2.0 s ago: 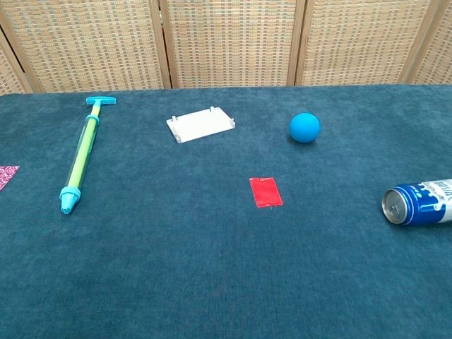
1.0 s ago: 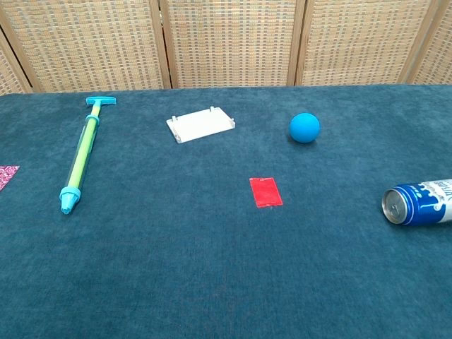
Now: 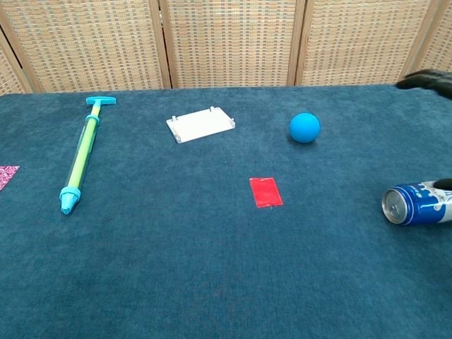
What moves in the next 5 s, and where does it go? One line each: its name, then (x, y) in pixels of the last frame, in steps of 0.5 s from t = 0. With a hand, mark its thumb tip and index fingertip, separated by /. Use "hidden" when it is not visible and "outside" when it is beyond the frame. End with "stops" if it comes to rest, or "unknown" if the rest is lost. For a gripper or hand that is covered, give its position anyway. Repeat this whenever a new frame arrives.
right robot hand: (434, 185)/(397, 85) (335, 191)/(303, 99) (289, 205)/(260, 119) (276, 214)/(250, 133) (270, 215)/(247, 137) (270, 209)/(249, 136) (268, 207)/(250, 137) (266, 208)/(251, 138) (266, 206)/(248, 137) (265, 209)/(249, 143) (264, 198)/(247, 136)

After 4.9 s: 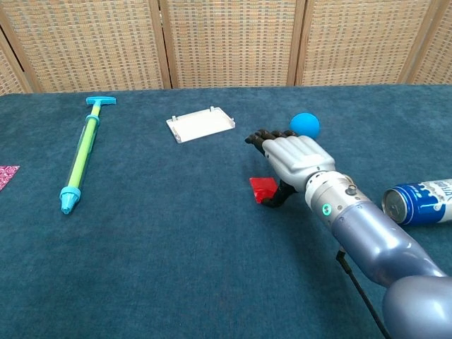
piece of red tape: (266, 191) (266, 191) (266, 191) (266, 191) (265, 189) (265, 188) (265, 187) (266, 187) (265, 187) (264, 187) (264, 180)
right robot hand: (263, 202)/(246, 141) (268, 183)/(250, 120) (270, 190)/(249, 120) (262, 214)/(242, 140) (258, 207)/(242, 142) (258, 198)/(248, 159) (261, 196)/(258, 182) (263, 197)/(263, 190) (263, 198)/(263, 189) (263, 195)/(267, 191) (262, 181)/(267, 178)

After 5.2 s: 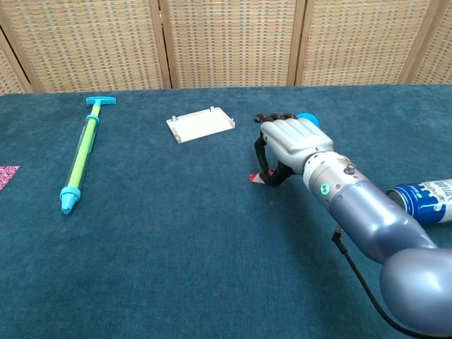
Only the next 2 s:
piece of red tape: (263, 177) (272, 147) (294, 117) (342, 101) (379, 101)
right robot hand: (261, 174)/(266, 171) (272, 140)/(277, 136) (303, 110)/(311, 106) (361, 91)/(375, 86) (408, 88)/(429, 82)

